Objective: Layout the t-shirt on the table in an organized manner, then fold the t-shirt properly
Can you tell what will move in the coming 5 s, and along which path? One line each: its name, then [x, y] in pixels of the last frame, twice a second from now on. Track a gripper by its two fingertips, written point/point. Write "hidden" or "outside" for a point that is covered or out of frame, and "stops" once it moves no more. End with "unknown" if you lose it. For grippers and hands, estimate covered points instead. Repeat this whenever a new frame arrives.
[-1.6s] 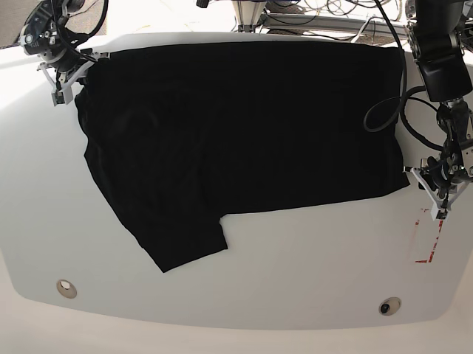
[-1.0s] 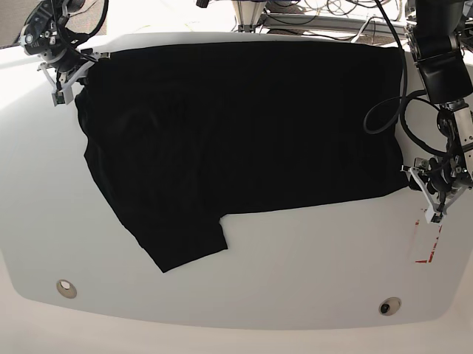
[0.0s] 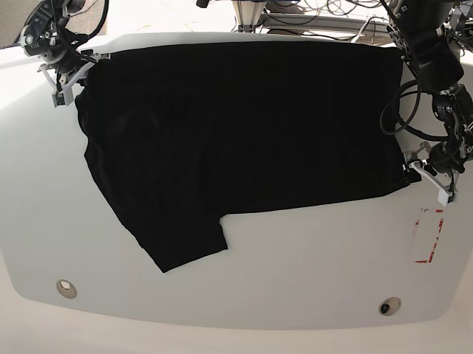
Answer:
robot's left gripper: [425, 180]/[402, 184] [415, 182]/[394, 189] [401, 190]/[389, 194] [394, 189]/[389, 191] [394, 189]/[389, 191] [394, 189]/[389, 191] [395, 192]/[389, 193] [393, 189]/[387, 190] [393, 189]/[387, 190] [392, 189]/[386, 190] [395, 196]/[389, 196]
robot's right gripper: [91, 86]/[89, 86] [97, 89]/[82, 90] [93, 99]/[77, 101] [80, 126]/[69, 128] [82, 195]/[55, 195] [108, 233]/[86, 229] [134, 218]/[113, 214] [138, 219]/[117, 215] [139, 215]/[133, 214] [129, 214]/[128, 213] [124, 215]/[123, 215]

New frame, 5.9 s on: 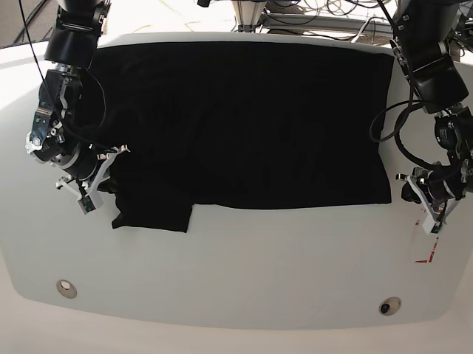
robot's left gripper: [409, 203]/[403, 201] [410, 197]/[404, 195] [417, 188]/[410, 187] [407, 196]/[383, 197] [388, 199]/[367, 207] [376, 202]/[354, 208] [403, 212]/[382, 216] [406, 203]/[385, 207] [397, 191]/[377, 196] [390, 197]/[372, 204] [378, 197]/[372, 199]
robot's right gripper: [118, 192]/[117, 193] [125, 183]/[124, 183] [125, 183]/[124, 183] [125, 183]/[124, 183] [126, 182]/[124, 183] [126, 183]/[124, 183] [126, 183]/[125, 183] [125, 182]/[124, 183] [131, 182]/[129, 183] stops

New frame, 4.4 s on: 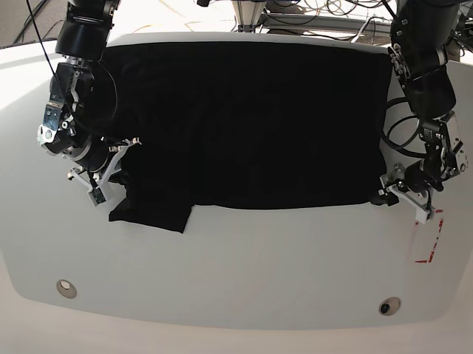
black t-shirt: [228, 126] [228, 126] [228, 126] [233, 130] [240, 134] [241, 119] [239, 104] stops
robot's left gripper: [393, 197]/[375, 203] [379, 197]/[371, 200] [372, 196]/[372, 196] [380, 212]/[379, 212] [393, 217]/[393, 217] [403, 188]/[402, 188] [410, 167]/[409, 167] [412, 149]/[397, 143] [422, 165]/[403, 154] [443, 194]/[422, 181] [450, 189]/[428, 177]
robot's right gripper: [131, 182]/[130, 183] [131, 182]/[130, 183] [131, 182]/[130, 183] [129, 193]/[128, 194] [114, 200]/[113, 201] [97, 175]/[96, 176] [108, 125]/[106, 126] [132, 114]/[96, 121] [109, 133]/[68, 134] [124, 173]/[86, 175] [138, 166]/[105, 167]

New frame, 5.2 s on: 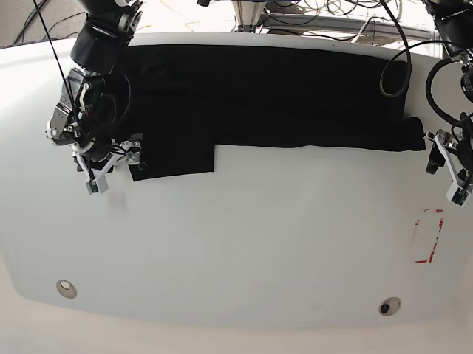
black t-shirt: [239, 101] [239, 101] [239, 100] [240, 100] [243, 98] [246, 96] [247, 96] [247, 96] [247, 96] [244, 105] [240, 123]
robot's left gripper: [449, 189]/[428, 177] [441, 188]/[419, 176] [438, 187]/[416, 175] [437, 185]/[416, 174] [435, 174]/[415, 165] [431, 171]/[410, 162] [422, 170]/[402, 160] [393, 167]/[373, 152] [373, 131]/[354, 115] [372, 132]/[358, 122] [362, 155]/[349, 145]
robot's right gripper: [145, 167]/[112, 169] [162, 167]/[131, 172] [158, 167]/[147, 169] [155, 166]/[154, 166] [178, 144]/[177, 145] [221, 94]/[221, 94] [219, 44]/[203, 71] [189, 78]/[165, 104] [188, 81]/[183, 85] [168, 91]/[163, 94] [157, 122]/[152, 125]

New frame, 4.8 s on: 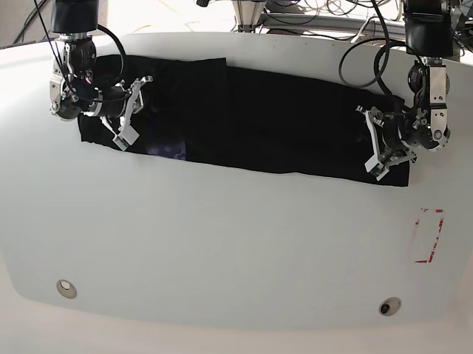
black t-shirt: [241, 119] [238, 128] [235, 136] [233, 141] stops
robot's left gripper: [364, 149]/[351, 139] [362, 160]/[350, 150] [393, 182]/[372, 169] [409, 170]/[388, 165] [396, 159]/[379, 159] [378, 162]/[362, 163] [372, 169]/[356, 170] [368, 165]/[363, 166] [364, 166]/[359, 164] [347, 168]/[342, 164] [362, 175]/[351, 168]
robot's right gripper: [161, 105]/[156, 108] [151, 136]/[146, 138] stops

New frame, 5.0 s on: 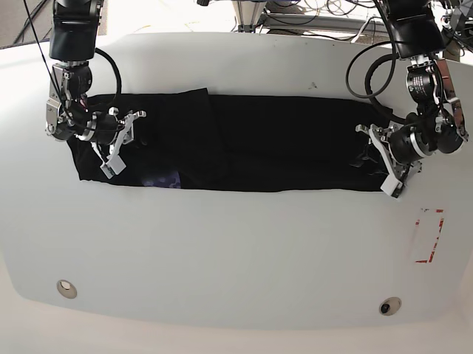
black t-shirt: [233, 142] [233, 143] [233, 143] [233, 143] [233, 145] [233, 147] [233, 147] [229, 148] [225, 148] stops
robot's left gripper: [362, 175]/[351, 168] [403, 162]/[382, 161] [396, 159]/[378, 163] [378, 171]/[361, 175] [369, 179]/[352, 182] [367, 186]/[363, 187] [371, 185]/[367, 185] [349, 179]/[344, 176] [309, 180]/[304, 177] [292, 188]/[286, 184] [341, 192]/[318, 180]

